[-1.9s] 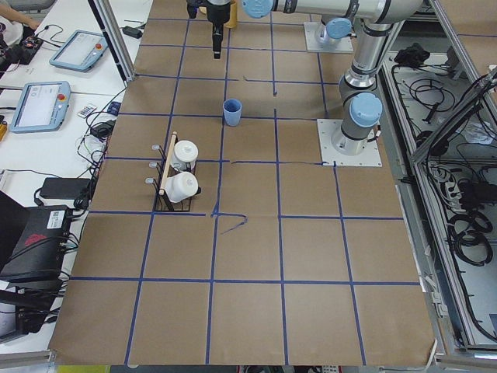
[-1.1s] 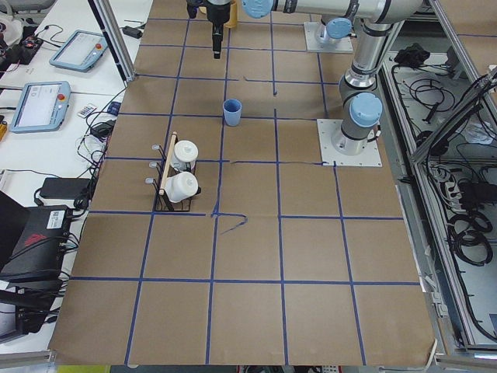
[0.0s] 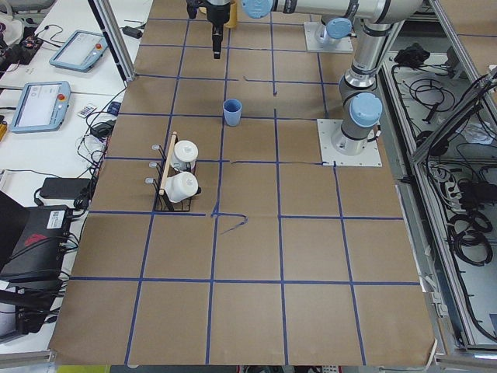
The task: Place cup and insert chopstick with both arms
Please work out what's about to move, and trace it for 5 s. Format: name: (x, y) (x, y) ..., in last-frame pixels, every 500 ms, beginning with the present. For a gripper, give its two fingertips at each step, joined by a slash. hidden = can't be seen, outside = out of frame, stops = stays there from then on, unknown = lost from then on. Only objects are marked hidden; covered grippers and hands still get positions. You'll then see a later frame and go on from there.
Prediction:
right gripper: (217, 58)/(217, 54) (217, 58)/(217, 54) (217, 60)/(217, 56) (217, 64)/(217, 59) (218, 71)/(218, 67) (222, 89)/(222, 84) (225, 99)/(225, 93) (229, 108)/(229, 102) (231, 115)/(230, 108) (233, 117)/(232, 112) (234, 116)/(233, 113)

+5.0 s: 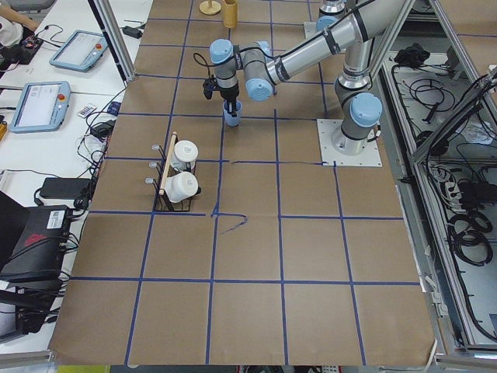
blue cup: (232, 112) (222, 88) (215, 71) (213, 67) (211, 66) (209, 68) stops
right gripper: (234, 116)/(233, 113) (225, 91)/(224, 89) (219, 73)/(218, 71) (217, 69)/(216, 67) (215, 68)/(215, 65) (214, 70)/(213, 67) (212, 72)/(211, 69) (209, 67)/(209, 63) (207, 61)/(206, 57) (208, 54)/(208, 50) (209, 54)/(209, 49)

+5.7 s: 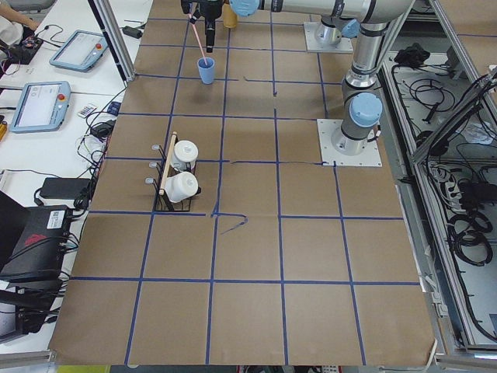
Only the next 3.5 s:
pink chopstick: (199, 40) (199, 47) (199, 54) stops
right gripper: (210, 53)/(210, 48) (216, 55)/(216, 51) (222, 58)/(222, 53) stops

